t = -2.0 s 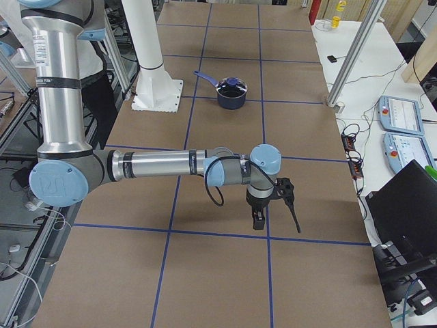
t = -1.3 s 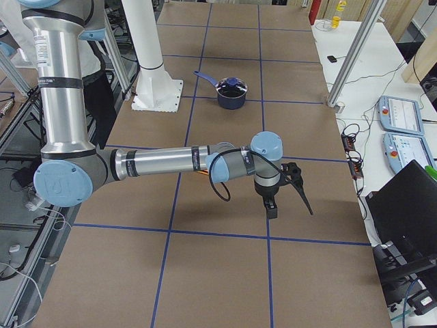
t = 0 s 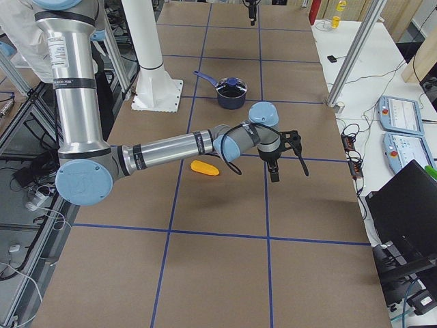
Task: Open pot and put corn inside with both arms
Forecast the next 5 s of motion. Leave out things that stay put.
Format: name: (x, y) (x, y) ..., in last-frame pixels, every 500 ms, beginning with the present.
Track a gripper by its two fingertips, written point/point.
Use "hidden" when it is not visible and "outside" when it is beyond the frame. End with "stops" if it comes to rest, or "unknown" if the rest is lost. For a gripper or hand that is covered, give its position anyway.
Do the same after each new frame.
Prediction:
glass lid with blue knob: (231, 86) (231, 86) (231, 86) (231, 86) (231, 86) (231, 86) (233, 80) (238, 62) (243, 45) (241, 39) (238, 41)
robot's left gripper: (251, 24)/(249, 28) (240, 42)/(240, 49) (234, 65)/(234, 74) (233, 77)/(233, 86) (233, 80)/(233, 90) (232, 82)/(232, 90) (233, 78)/(233, 84) (237, 58)/(235, 64) (244, 40)/(241, 45) (241, 34)/(236, 38) (235, 36)/(231, 40)
robot's right gripper: (272, 161)/(275, 180) (266, 161)/(270, 179) (264, 162)/(267, 181) stops

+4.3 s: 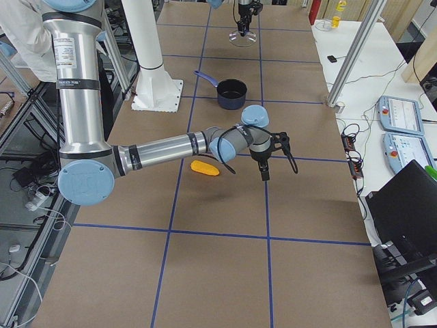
glass lid with blue knob: (242, 38) (239, 40) (236, 42) stops
yellow corn cob: (205, 168) (205, 168) (205, 168) (205, 168) (205, 168) (205, 168) (205, 168) (205, 168) (205, 168) (210, 159) (222, 134)
robot's left gripper: (244, 35)/(239, 39) (236, 34)/(231, 37) (236, 40)/(231, 43) (237, 41)/(231, 44) (244, 28)/(237, 33) (249, 0)/(243, 6) outside stops
robot's right gripper: (262, 161)/(266, 179) (261, 161)/(265, 179) (261, 161)/(265, 179) (261, 161)/(265, 179) (261, 160)/(264, 178) (255, 150)/(258, 168) (239, 146)/(238, 162) (218, 158)/(216, 173) (209, 159)/(206, 173) (207, 165)/(206, 172) (221, 148)/(220, 155)

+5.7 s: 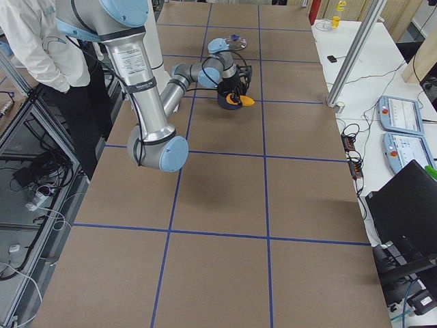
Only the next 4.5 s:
yellow corn cob: (240, 100) (235, 95) (231, 92) hidden hidden hidden hidden (231, 97) stops
robot's right gripper: (241, 100)/(240, 106) (239, 83)/(238, 88) (236, 79)/(234, 88) (256, 79)/(255, 91) (286, 109)/(291, 122) (282, 165)/(290, 184) (254, 207)/(259, 230) (253, 211)/(256, 234) stops

